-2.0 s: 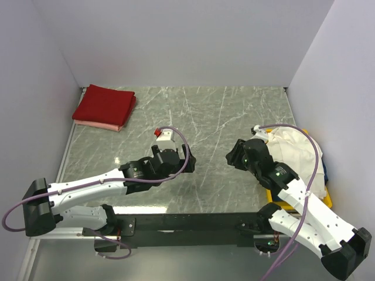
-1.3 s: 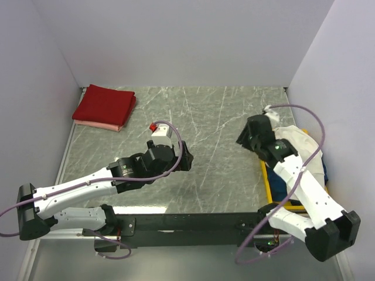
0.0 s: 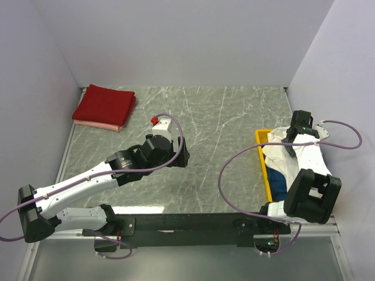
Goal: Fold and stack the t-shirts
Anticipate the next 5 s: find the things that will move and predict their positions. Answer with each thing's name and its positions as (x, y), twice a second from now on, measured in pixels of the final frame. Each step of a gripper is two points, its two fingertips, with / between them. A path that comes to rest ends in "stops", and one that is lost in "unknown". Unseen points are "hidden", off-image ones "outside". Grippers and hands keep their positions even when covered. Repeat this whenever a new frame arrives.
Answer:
cream white t-shirt: (295, 161) (293, 158) (283, 152) (243, 145) (215, 152) (199, 156) (199, 156) (201, 156) (205, 157) (212, 150) (219, 145)
robot's left gripper: (168, 152)/(189, 155) (169, 152)/(189, 154) (168, 148)/(188, 149) (148, 134)/(168, 130) (142, 139)/(160, 133) (150, 156)/(164, 150) (151, 170)/(163, 164) (169, 174)/(169, 174) (168, 171)/(179, 168) (165, 168)/(177, 164) (175, 152)/(175, 152)
robot's right gripper: (289, 148)/(293, 154) (292, 148)/(292, 148) (284, 115)/(284, 115) (219, 99)/(219, 99) (211, 111)/(211, 111) (221, 151)/(230, 153) (186, 172)/(196, 172) (190, 178)/(192, 178) (224, 172)/(224, 172) (245, 155)/(245, 155) (254, 140)/(254, 140)

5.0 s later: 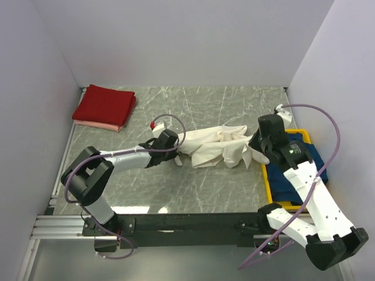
cream white t-shirt: (220, 146) (200, 134) (192, 136) (186, 142) (187, 142) (187, 143) (187, 142) (188, 142) (189, 142) (187, 146) (185, 148)
robot's left gripper: (175, 152)/(175, 152) (140, 111)/(140, 111) (120, 88)/(120, 88) (130, 113)/(143, 105) (127, 154)/(132, 147) (139, 165)/(144, 159) (141, 163)/(145, 159) (140, 157)/(140, 157) (116, 142)/(116, 142) (102, 135)/(102, 135) (114, 132)/(114, 132)
robot's right gripper: (254, 140)/(254, 140) (270, 116)/(270, 116) (272, 110)/(272, 110) (241, 119)/(241, 119) (245, 122)/(245, 122) (244, 127)/(244, 127) (243, 126)/(243, 126) (242, 125)/(242, 125) (245, 122)/(245, 122) (251, 131)/(251, 131) (241, 141)/(244, 143)

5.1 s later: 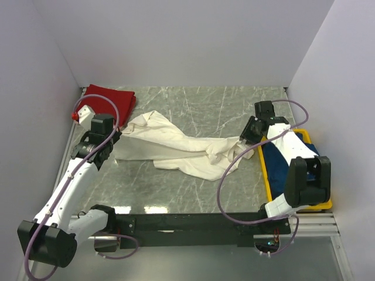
cream white t-shirt: (183, 148) (183, 148) (183, 148) (183, 148) (184, 148) (188, 145) (196, 135) (194, 131) (189, 138) (185, 60) (192, 76)
robot's left gripper: (113, 132)/(113, 132) (113, 131)/(113, 131) (114, 133)/(114, 133) (114, 133)/(114, 133) (115, 133)/(115, 133) (112, 131)/(112, 131) (92, 106)/(92, 106) (60, 88)/(60, 88) (96, 62)/(96, 62) (83, 14)/(83, 14) (97, 84)/(97, 84)
robot's right gripper: (241, 139)/(246, 142) (239, 139)/(245, 142) (233, 144)/(239, 147) (230, 147)/(235, 151) (236, 145)/(237, 146) (241, 132)/(241, 132) (272, 100)/(272, 100) (308, 89)/(308, 89) (273, 60)/(273, 60) (270, 15)/(270, 15) (250, 96)/(250, 96)

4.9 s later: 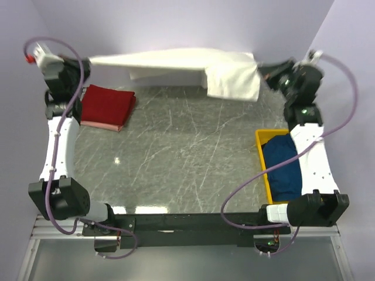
cream white t-shirt: (193, 69) (189, 96) (185, 122) (185, 125) (185, 125) (185, 127) (185, 131) stops
robot's left gripper: (87, 60)/(87, 60) (111, 148)/(111, 148) (108, 152)/(108, 152) stops
robot's right gripper: (259, 67)/(259, 67) (242, 151)/(242, 151) (251, 154)/(252, 155) (222, 159)/(228, 161) (216, 169)/(220, 169) (211, 181)/(211, 181) (205, 181)/(211, 182) (232, 179)/(238, 183) (241, 174)/(241, 174) (245, 155)/(250, 158) (211, 182)/(217, 182)

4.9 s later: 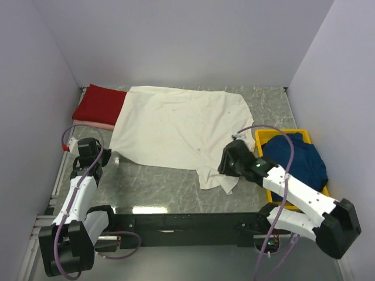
cream white t-shirt: (185, 131) (185, 131) (185, 131) (185, 132) (185, 132) (186, 133) (186, 133) (186, 133) (186, 133) (186, 133) (187, 139)
robot's left gripper: (109, 151)/(109, 151) (109, 150)/(109, 150) (109, 150)/(109, 150) (109, 151)/(109, 151) (109, 151)/(109, 151) (109, 151)/(109, 151) (109, 151)/(109, 151) (108, 151)/(108, 151) (108, 152)/(108, 152) (104, 157)/(104, 157) (99, 166)/(99, 166)
robot's right gripper: (219, 169)/(225, 170) (202, 190)/(210, 189) (200, 188)/(204, 187) (202, 179)/(202, 179) (196, 178)/(196, 178) (201, 178)/(207, 178) (238, 177)/(242, 180) (235, 174)/(239, 177) (235, 177)/(238, 180) (245, 160)/(245, 160) (252, 170)/(252, 170)

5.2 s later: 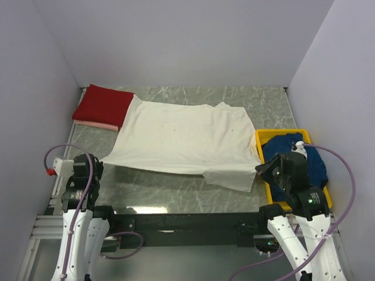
robot's left gripper: (97, 163)/(97, 163) (108, 153)/(108, 153) (115, 138)/(115, 138) (115, 137)/(115, 137) (116, 135)/(116, 135) (111, 140)/(117, 130) (113, 165)/(119, 155) (115, 161)/(120, 153) (111, 160)/(111, 160) (107, 165)/(107, 165) (107, 165)/(107, 165)
robot's right gripper: (257, 167)/(257, 167) (247, 157)/(247, 157) (246, 147)/(246, 147) (250, 143)/(250, 143) (248, 144)/(248, 144) (245, 141)/(250, 146) (239, 153)/(245, 157) (243, 162)/(249, 166) (241, 167)/(247, 171) (238, 181)/(243, 185) (236, 178)/(238, 179)

